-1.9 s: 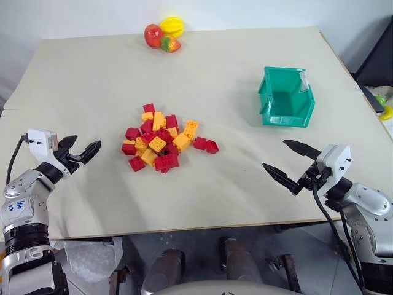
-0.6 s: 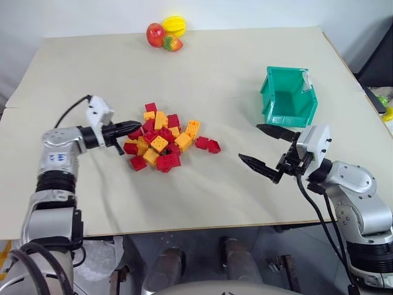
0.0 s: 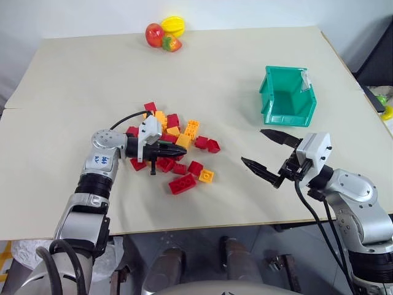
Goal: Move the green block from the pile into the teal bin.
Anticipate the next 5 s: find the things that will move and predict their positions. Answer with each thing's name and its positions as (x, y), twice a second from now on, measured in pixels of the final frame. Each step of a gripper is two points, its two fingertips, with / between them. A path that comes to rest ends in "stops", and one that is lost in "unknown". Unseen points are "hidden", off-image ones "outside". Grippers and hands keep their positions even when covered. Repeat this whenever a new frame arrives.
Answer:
green block: hidden (161, 148) (161, 148) (161, 148) (161, 148) (155, 147) (153, 146) (154, 146) (152, 146) (152, 146) (149, 147)
left gripper: (185, 149)/(187, 152) (145, 132)/(147, 134) (120, 136)/(129, 154) (151, 134)/(154, 158) (164, 135)/(162, 155) (165, 134)/(161, 149) (158, 125)/(157, 147) (159, 123)/(157, 149) (152, 122)/(152, 148) (157, 130)/(158, 158) (156, 125)/(158, 152)

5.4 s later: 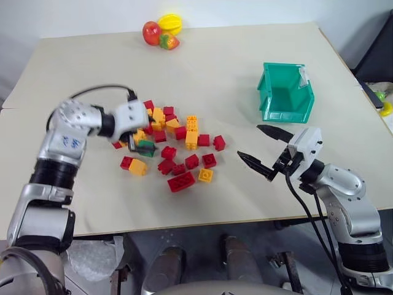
green block: (146, 148) (144, 150) (146, 151) (149, 151) (175, 152) (215, 153) (255, 154) (254, 154) (246, 153) (247, 144) (268, 111)
left gripper: (155, 120)/(158, 148) (144, 126)/(146, 152) (145, 139)/(145, 157) (148, 143)/(149, 156) (172, 140)/(172, 156) (208, 135)/(207, 156) (245, 130)/(242, 157) (191, 124)/(193, 150) (172, 134)/(179, 160) (173, 133)/(183, 159) (189, 120)/(201, 146)
right gripper: (256, 126)/(237, 151) (257, 126)/(237, 151) (258, 127)/(239, 152) (259, 128)/(239, 153) (273, 134)/(251, 157) (296, 143)/(270, 165) (318, 153)/(289, 172) (295, 151)/(270, 162) (260, 146)/(239, 154) (257, 141)/(237, 148) (278, 110)/(258, 117)

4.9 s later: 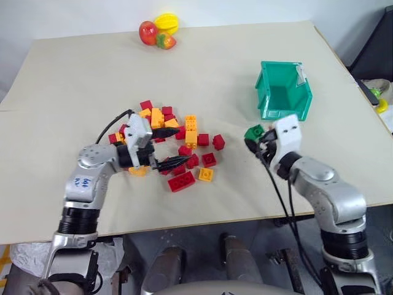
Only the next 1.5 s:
green block: (254, 134) (290, 79) (279, 101) (278, 102)
left gripper: (180, 130)/(190, 157) (204, 99)/(221, 122) (179, 109)/(195, 130) (146, 125)/(161, 146)
right gripper: (264, 133)/(244, 140) (298, 71)/(279, 78) (280, 101)/(266, 116) (268, 135)/(258, 160)

